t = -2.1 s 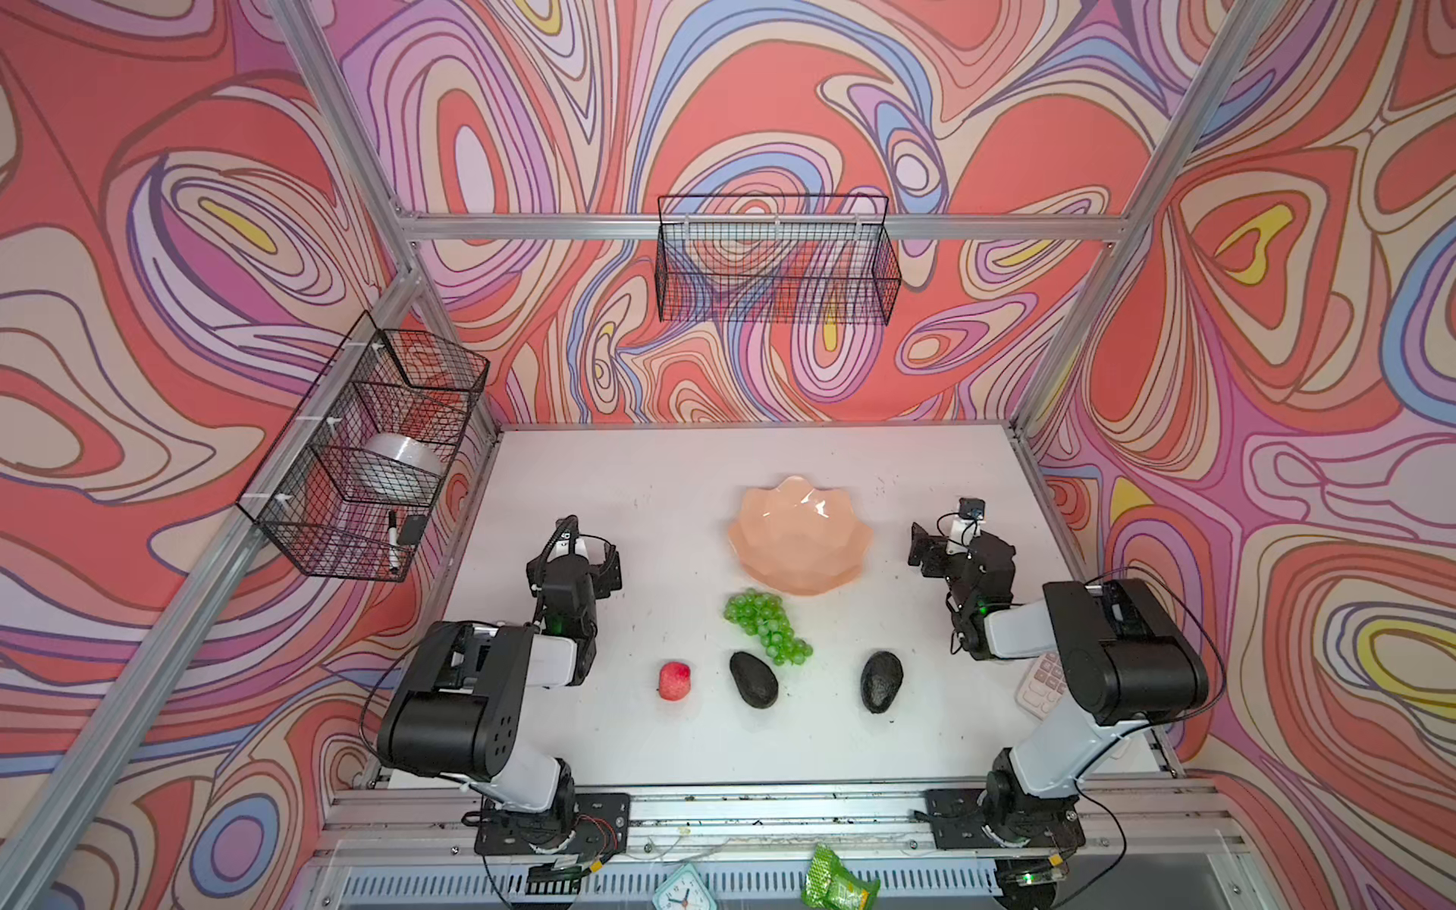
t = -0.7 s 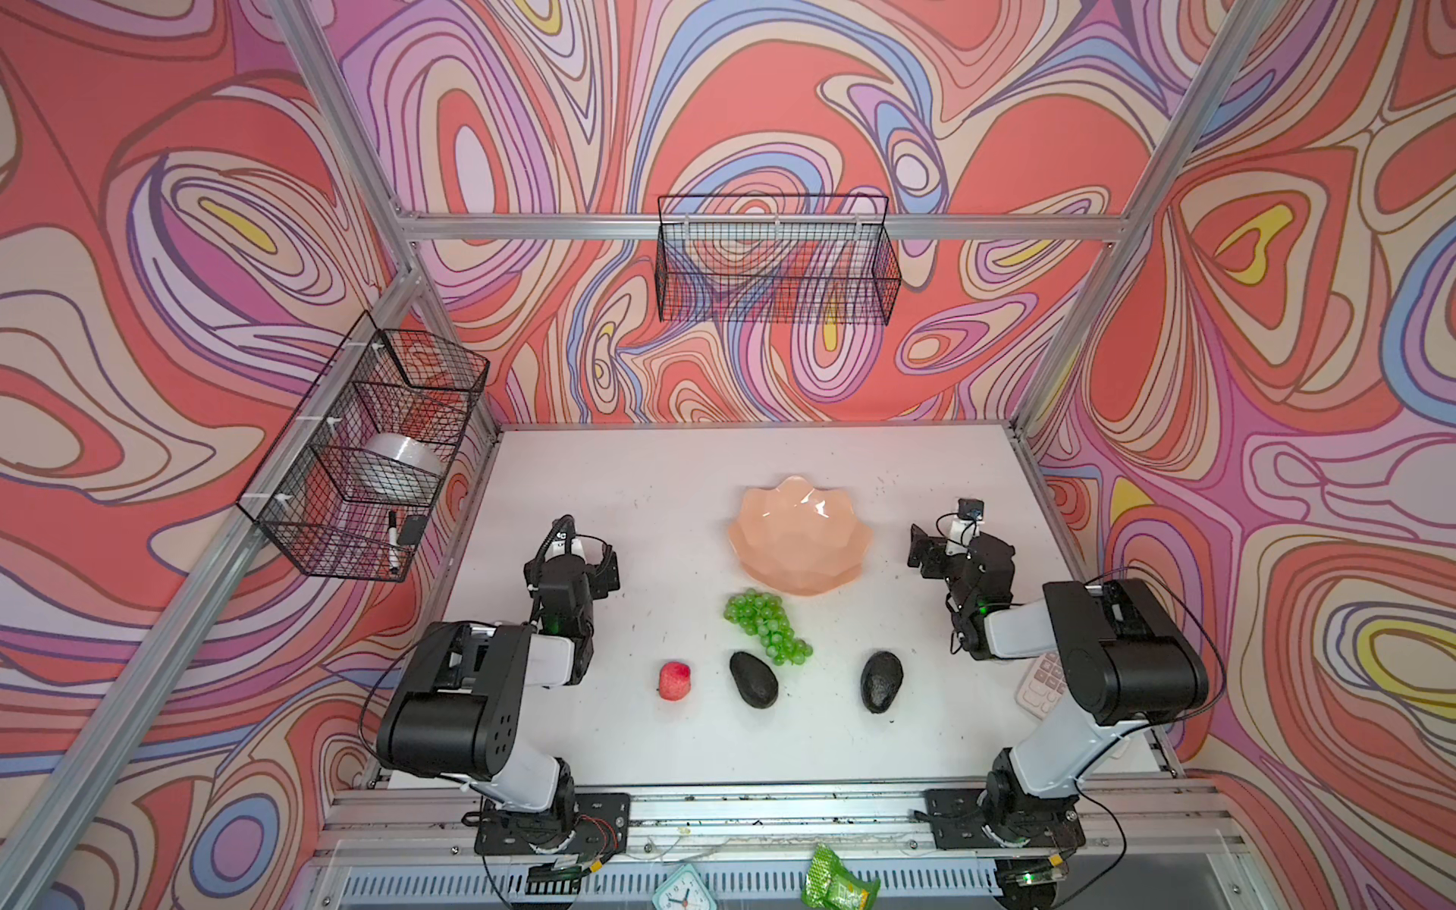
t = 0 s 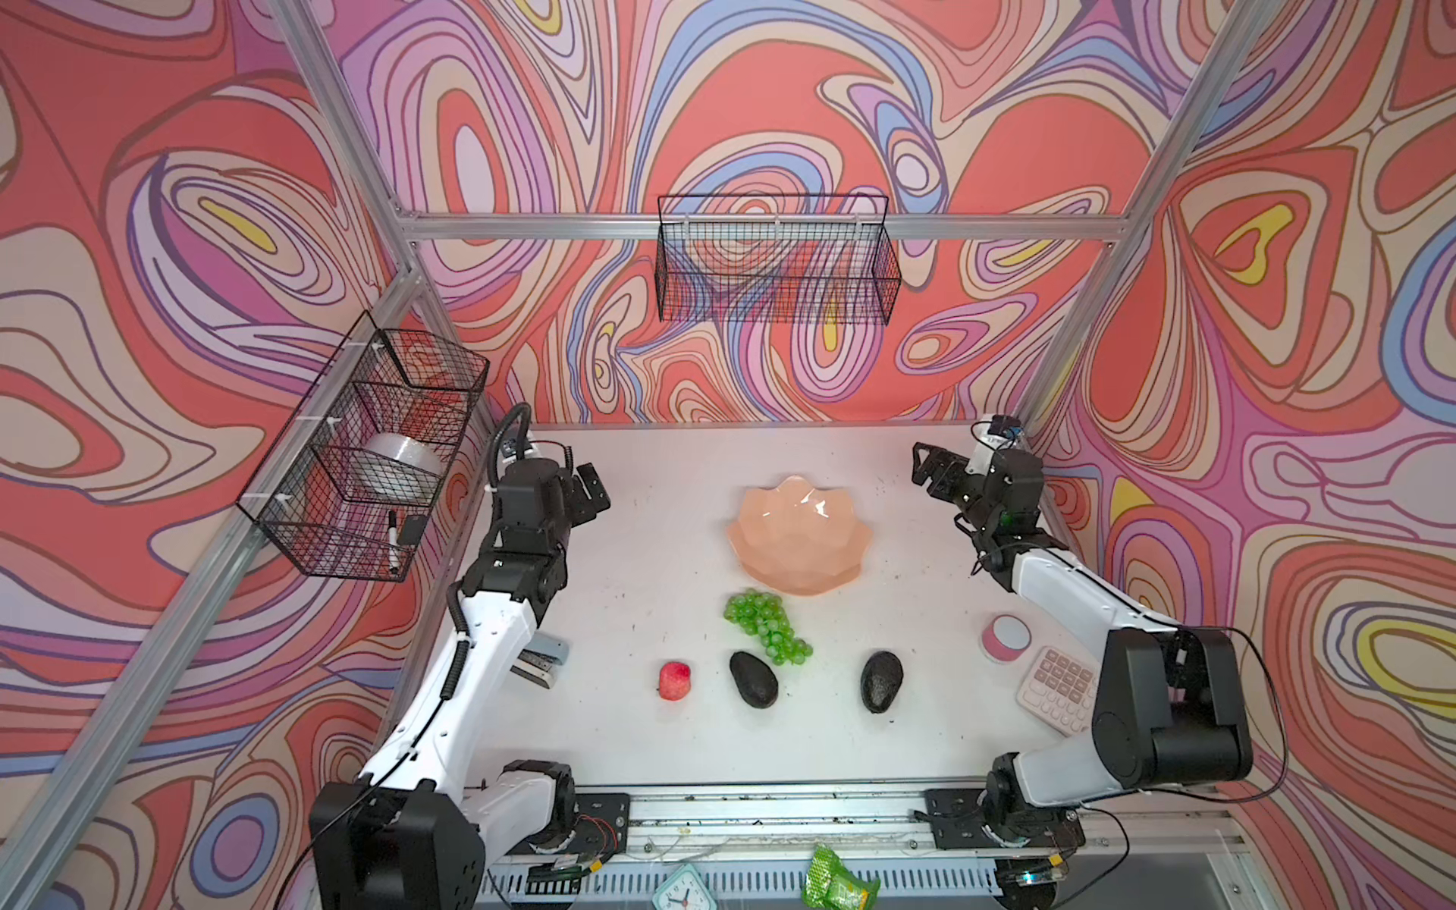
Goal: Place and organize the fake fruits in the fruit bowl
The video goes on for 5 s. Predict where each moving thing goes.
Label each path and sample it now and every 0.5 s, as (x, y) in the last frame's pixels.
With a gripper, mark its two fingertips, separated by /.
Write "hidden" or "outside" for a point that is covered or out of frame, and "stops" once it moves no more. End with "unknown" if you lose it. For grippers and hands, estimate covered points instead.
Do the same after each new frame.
robot's left gripper: (533, 492)/(590, 470) (618, 633)/(676, 626) (641, 681)/(699, 677) (654, 689)/(693, 684) (664, 651)/(688, 651) (738, 525)/(760, 528) (782, 513)/(802, 516) (782, 540)/(802, 543) (775, 540)/(809, 545) (754, 511)/(805, 515) (673, 487)/(731, 481)
robot's right gripper: (917, 446)/(960, 462) (915, 454)/(958, 474) (911, 461)/(954, 481) (911, 459)/(952, 480) (909, 459)/(950, 480) (915, 469)/(957, 490) (927, 470)/(974, 491) (928, 471)/(974, 491) (929, 472)/(976, 493) (862, 536)/(913, 546) (867, 637)/(921, 652)

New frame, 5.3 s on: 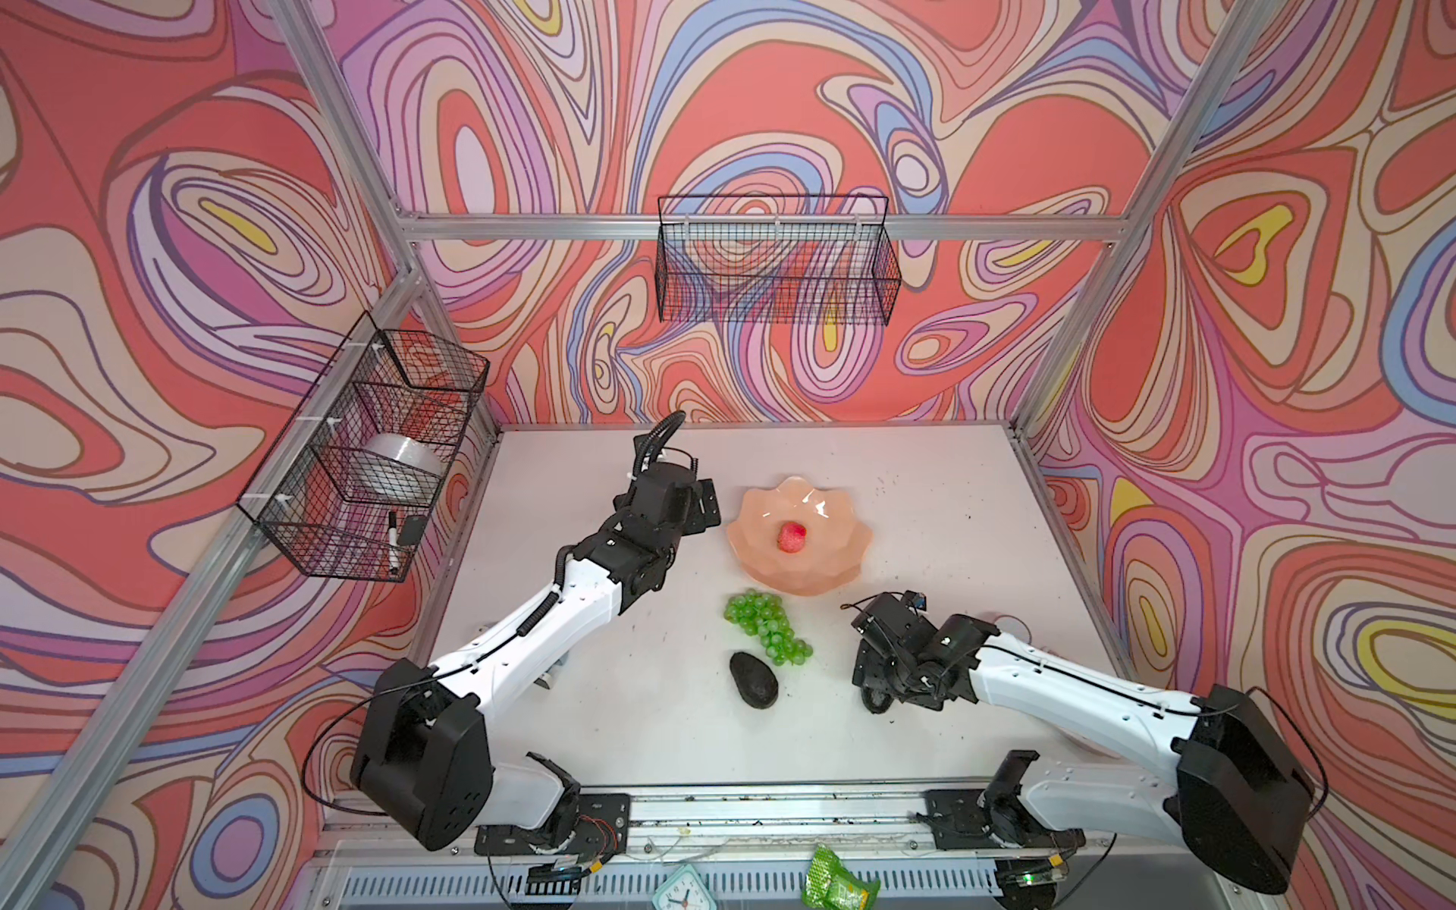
dark avocado: (878, 682) (859, 621) (839, 559) (827, 534) (822, 537) stops
robot's left gripper: (649, 495)/(706, 485) (642, 496)/(700, 485) (612, 517)/(671, 500) (597, 533)/(656, 514) (597, 534)/(656, 515) (596, 537)/(655, 519) (598, 560)/(656, 539) (672, 631)/(727, 622) (712, 664)/(770, 660) (725, 683)/(779, 681) (733, 680)/(764, 680)
robot's right gripper: (861, 670)/(909, 685) (868, 654)/(901, 664) (835, 522)/(868, 527) (816, 523)/(845, 526) (812, 531)/(840, 535) (810, 532)/(838, 537) (807, 521)/(843, 528) (829, 465)/(876, 472) (841, 493)/(893, 499) (854, 488)/(909, 495) (855, 487)/(909, 494)

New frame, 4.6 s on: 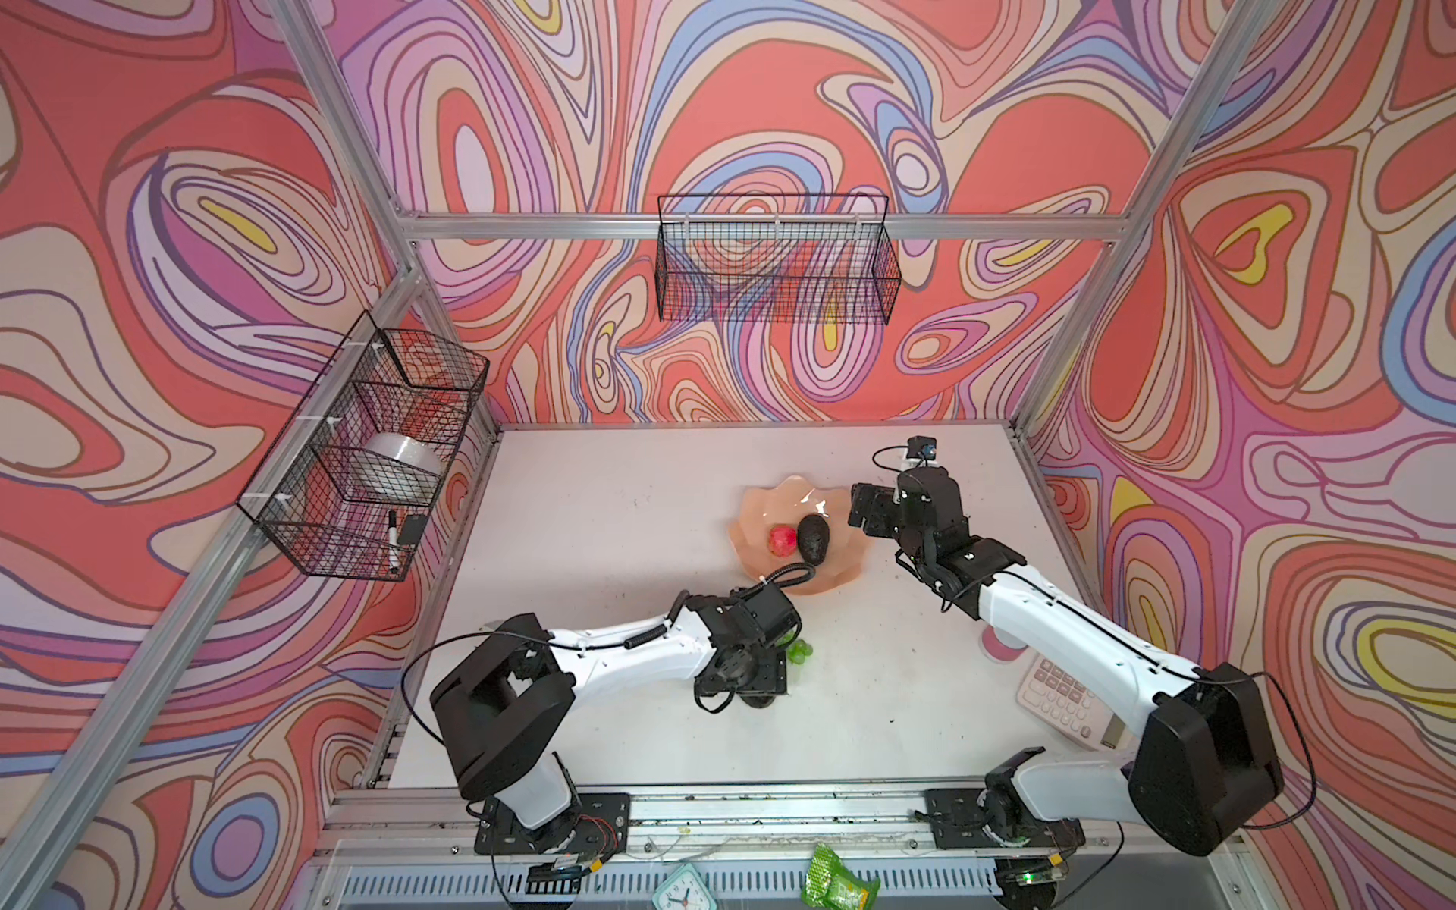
red apple: (783, 539) (783, 544) (783, 544) (783, 544) hidden (801, 512) stops
dark avocado: (753, 678) (746, 676) hidden hidden (769, 548) (776, 544) stops
robot's left gripper: (727, 684)/(777, 683) (726, 672)/(759, 672) (727, 559)/(759, 560) (745, 544)/(774, 547) (752, 548)/(780, 551) (748, 551)/(788, 553) (707, 508)/(756, 505) (591, 538)/(650, 518) (585, 544)/(643, 520) stops
robot's right gripper: (854, 488)/(909, 495) (854, 487)/(908, 494) (853, 489)/(907, 496) (866, 480)/(922, 488) (865, 477)/(921, 484) (861, 477)/(917, 483) (843, 494)/(892, 493) (766, 607)/(806, 590) (757, 634)/(797, 620) (738, 618)/(777, 608) (735, 621)/(764, 611)

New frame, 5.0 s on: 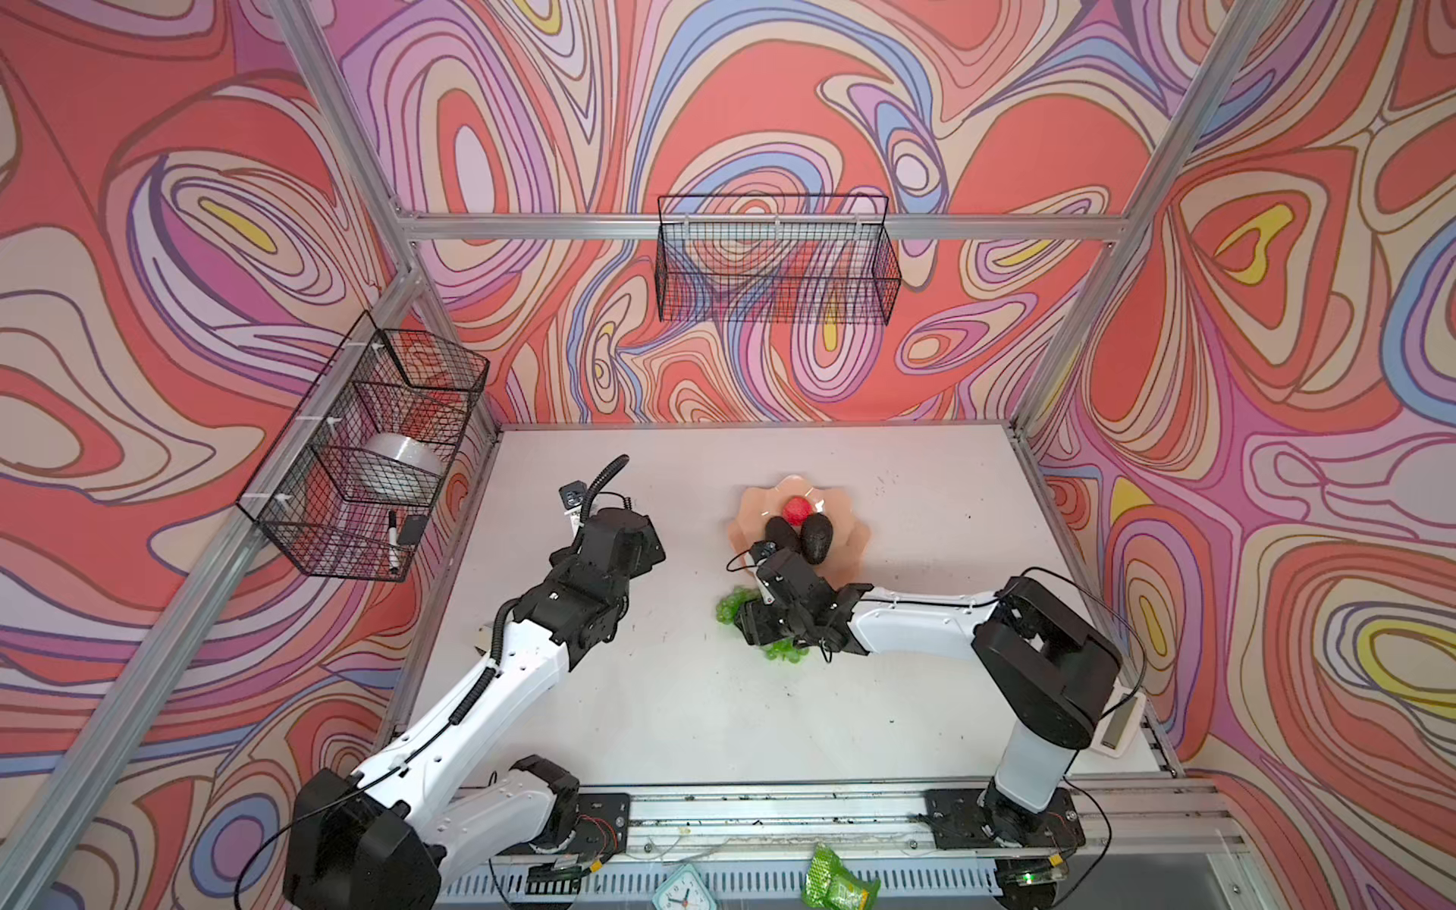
green grape bunch: (760, 623) (754, 625) (759, 629) (762, 630) (764, 630) (760, 627) (750, 614) (743, 569) (777, 535) (790, 541) (810, 532)
robot's left gripper: (583, 546)/(641, 523) (580, 547)/(639, 523) (576, 546)/(634, 522) (568, 553)/(627, 527) (565, 557)/(624, 531) stops
robot's right gripper: (735, 621)/(764, 611) (741, 618)/(755, 613) (728, 571)/(738, 568) (740, 604)/(774, 592) (749, 622)/(788, 613) (743, 618)/(773, 611) (741, 606)/(751, 603) (729, 547)/(738, 545) (774, 508)/(783, 507) (775, 525)/(790, 523) (775, 512)/(811, 508)

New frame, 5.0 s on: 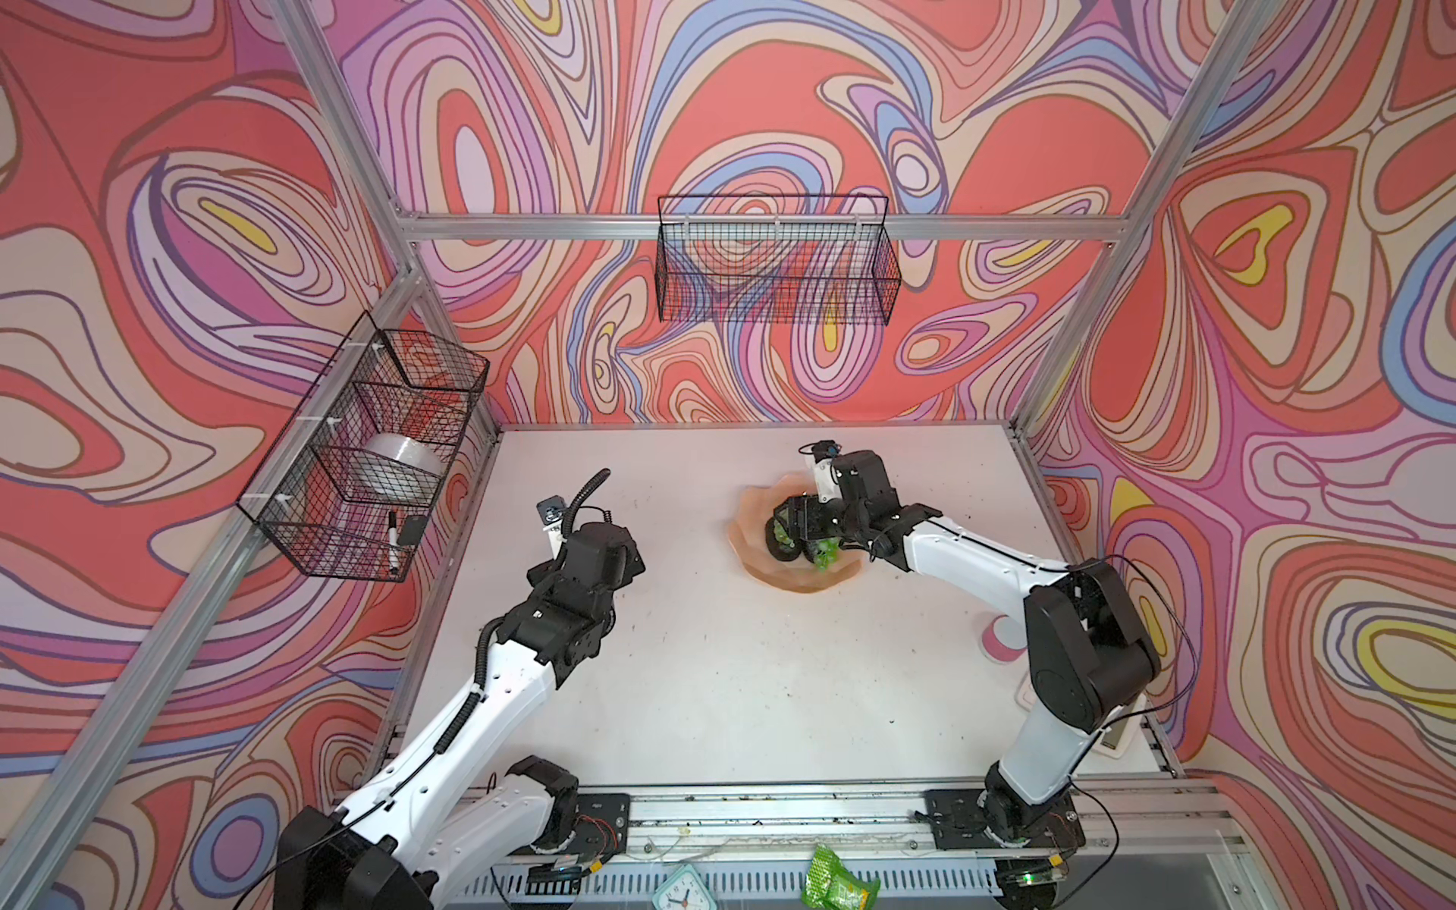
green grape bunch: (810, 532) (804, 526) (795, 527) (787, 521) (785, 521) (783, 516) (783, 513) stops
robot's left gripper: (558, 561)/(616, 535) (561, 561)/(620, 537) (640, 536)/(692, 537) (729, 540)/(767, 570) (759, 511)/(791, 544) (783, 523)/(794, 537) (786, 523)/(788, 525) (784, 514)/(785, 516) stops
robot's right gripper: (775, 512)/(811, 508) (762, 524)/(799, 516) (759, 519)/(791, 509) (759, 505)/(784, 496) (760, 510)/(782, 503) (763, 511)/(787, 504) (767, 515)/(795, 506) (766, 498)/(782, 492) (768, 489)/(776, 485) (748, 498)/(778, 476) (747, 506)/(779, 473)

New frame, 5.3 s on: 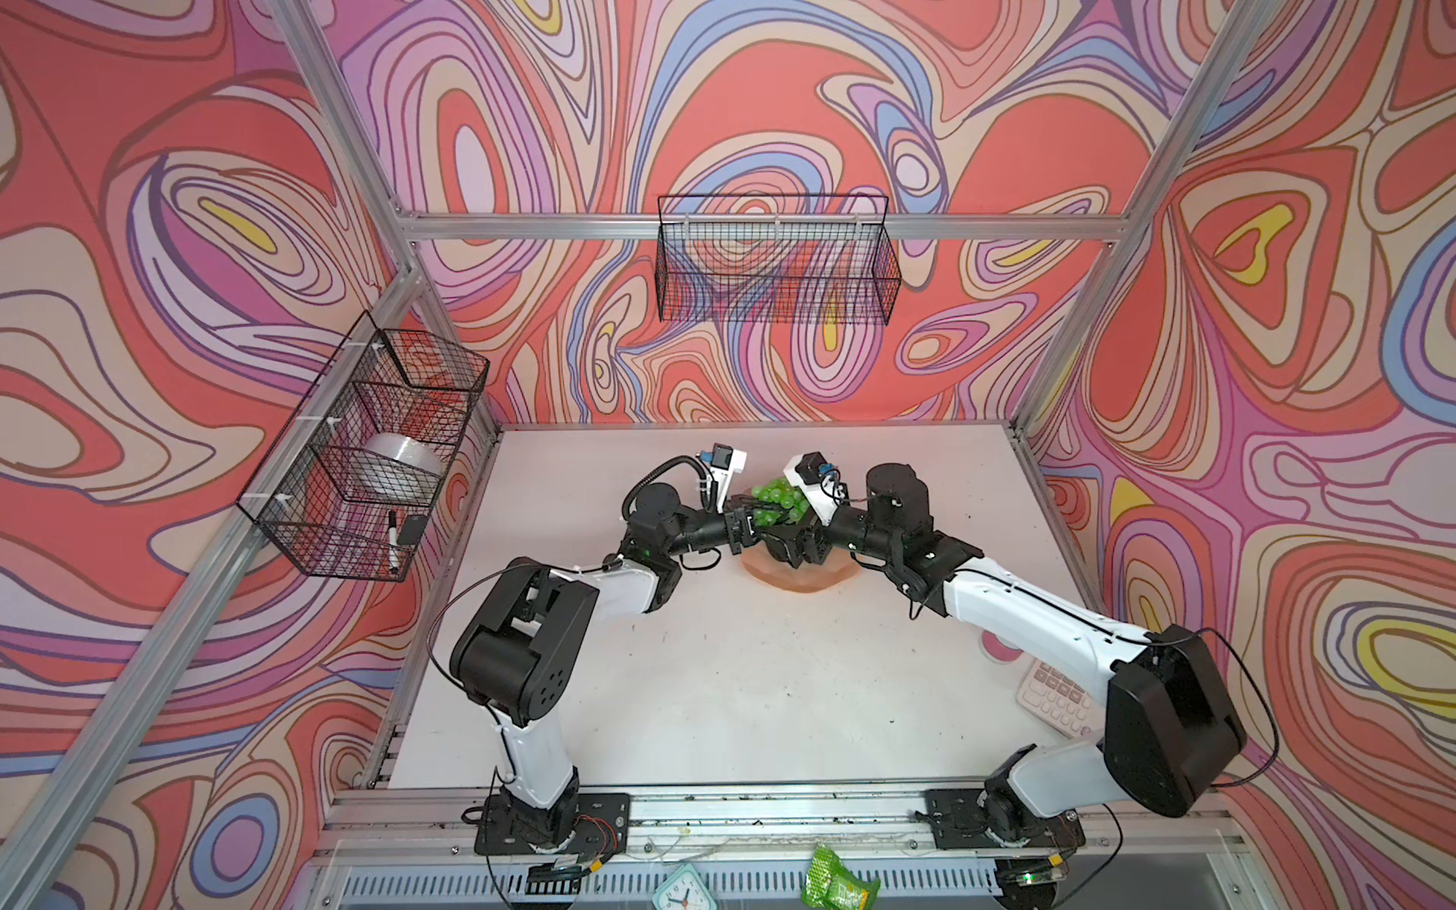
green grape bunch: (783, 505) (786, 569) (789, 612) (789, 612) (789, 612) (789, 612) (785, 584) (780, 557) (777, 531) stops
robot's left gripper: (793, 511)/(794, 513) (768, 494)/(784, 510) (751, 466)/(772, 480) (689, 450)/(733, 458) (666, 513)/(713, 511) (651, 527)/(695, 519) (643, 532)/(689, 523) (640, 530)/(686, 522) (637, 531)/(684, 523) (627, 533)/(676, 525) (560, 558)/(619, 549)
robot's right gripper: (754, 530)/(784, 488) (755, 519)/(787, 473) (784, 494)/(824, 470) (813, 513)/(854, 506) (838, 531)/(874, 531) (777, 603)/(816, 594) (777, 615)/(810, 608) (774, 582)/(787, 579) (784, 513)/(795, 512) (782, 520)/(807, 516) (850, 495)/(898, 495)

